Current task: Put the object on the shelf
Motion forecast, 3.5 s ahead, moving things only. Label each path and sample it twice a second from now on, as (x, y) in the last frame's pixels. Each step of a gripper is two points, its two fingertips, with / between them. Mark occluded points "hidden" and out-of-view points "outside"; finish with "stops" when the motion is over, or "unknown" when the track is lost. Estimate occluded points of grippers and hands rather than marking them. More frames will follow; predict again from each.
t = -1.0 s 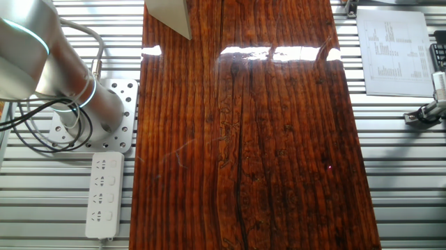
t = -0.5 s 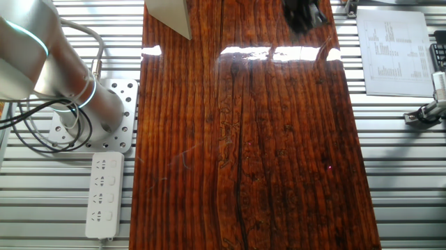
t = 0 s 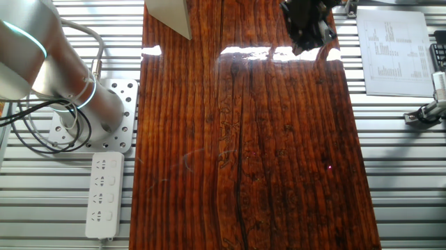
gripper: (297, 52)/(297, 52) (296, 52)/(296, 52) (299, 63)/(299, 63) (301, 73)/(301, 73) (302, 79)/(302, 79) (299, 81)/(299, 81) stops

